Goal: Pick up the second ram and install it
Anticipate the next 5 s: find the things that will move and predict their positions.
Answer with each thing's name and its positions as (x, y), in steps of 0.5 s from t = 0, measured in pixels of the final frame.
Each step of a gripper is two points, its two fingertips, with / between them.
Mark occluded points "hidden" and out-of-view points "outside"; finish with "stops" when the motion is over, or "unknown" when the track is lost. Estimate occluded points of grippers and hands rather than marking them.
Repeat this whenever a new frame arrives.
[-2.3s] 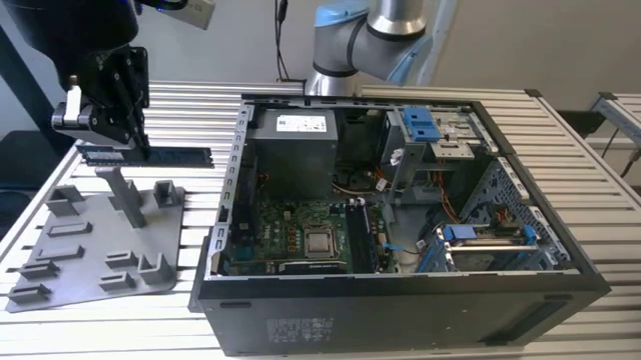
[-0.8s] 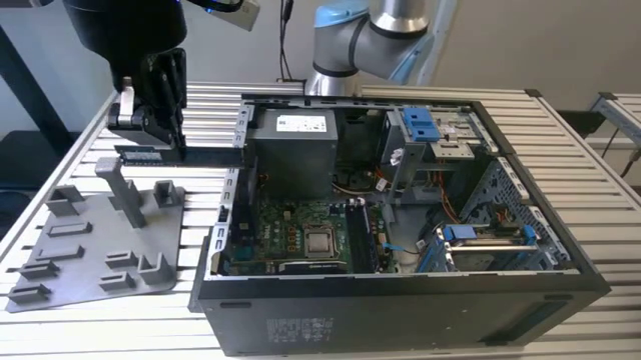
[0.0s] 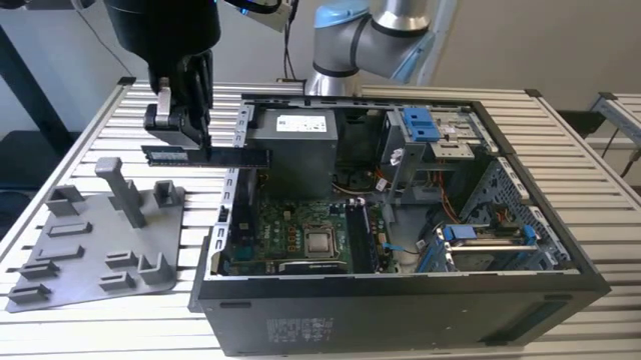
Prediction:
black RAM stick: (206, 157) (224, 157) (243, 157) (253, 157) (263, 157) (273, 157) (284, 157) (301, 157) (318, 157) (335, 157) (352, 157)
gripper: (200, 155)/(199, 157) (222, 155)/(221, 157) (240, 155)/(240, 158) (253, 155)/(252, 158) (257, 155)/(257, 158) (261, 155)/(261, 158) (277, 155)/(277, 158) (292, 155)/(292, 158) (309, 155)/(309, 158) (326, 155)/(326, 158) (345, 155)/(345, 158)

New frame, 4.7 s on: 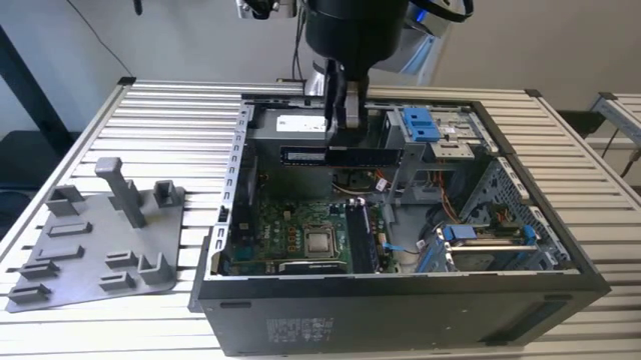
black RAM stick: (342, 157) (359, 157) (376, 157) (393, 158) (410, 158) (405, 158) (396, 153) (389, 145) (385, 132) (385, 127) (386, 124)
gripper: (333, 155)/(333, 158) (353, 155)/(353, 158) (373, 155)/(374, 158) (394, 155)/(394, 158) (404, 155)/(405, 158) (401, 156)/(402, 158) (387, 154)/(388, 156) (382, 144)/(383, 146) (379, 132)/(379, 134) (375, 121)/(376, 123) (378, 117)/(378, 119)

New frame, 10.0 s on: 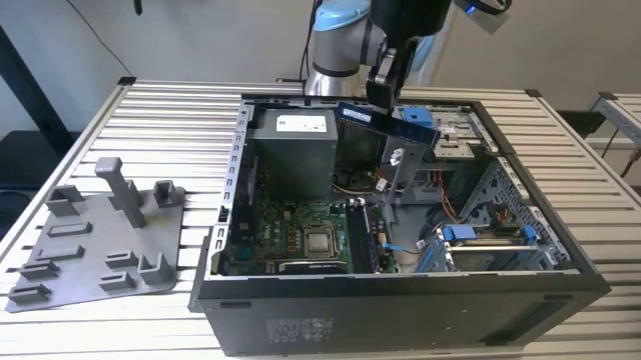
black RAM stick: (388, 124) (388, 125) (388, 127) (388, 128) (387, 129) (386, 130) (385, 131) (384, 133) (383, 134) stops

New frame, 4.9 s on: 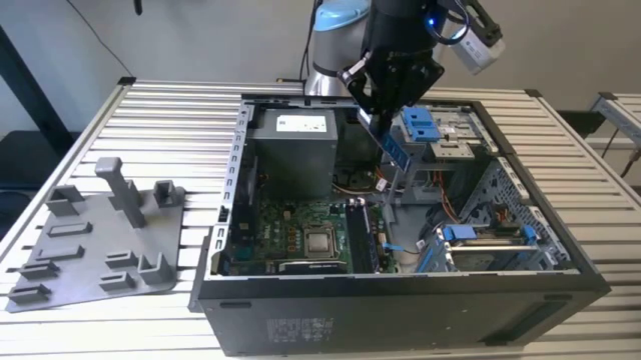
black RAM stick: (383, 137) (382, 140) (382, 141) (382, 142) (382, 144) (380, 150) (379, 153) (378, 157) (378, 161) (378, 164) (380, 168)
gripper: (381, 131)/(378, 132) (381, 132)/(378, 133) (381, 133)/(378, 134) (381, 134)/(378, 134) (380, 135)/(377, 135) (379, 140)/(376, 140) (378, 143)/(375, 143) (378, 146)/(375, 146) (378, 148)/(374, 148) (377, 152)/(374, 152) (378, 156)/(375, 156)

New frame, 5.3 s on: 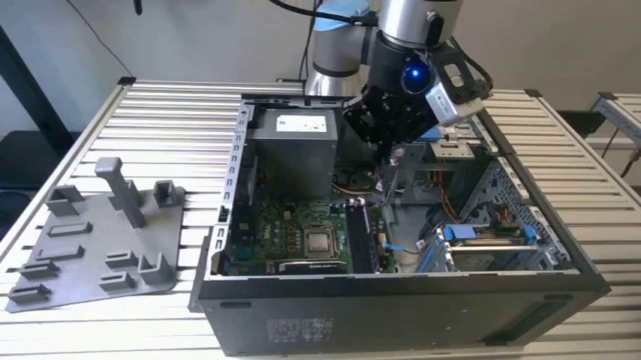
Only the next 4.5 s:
black RAM stick: (382, 170) (382, 172) (382, 173) (381, 175) (381, 177) (381, 179) (379, 183) (377, 187) (375, 192) (374, 196)
gripper: (382, 159)/(379, 159) (383, 163)/(380, 163) (383, 164)/(380, 163) (383, 164)/(380, 163) (383, 164)/(380, 164) (382, 168)/(379, 167) (381, 172)/(379, 172) (378, 177)/(375, 177) (375, 182)/(372, 182) (373, 187)/(371, 187)

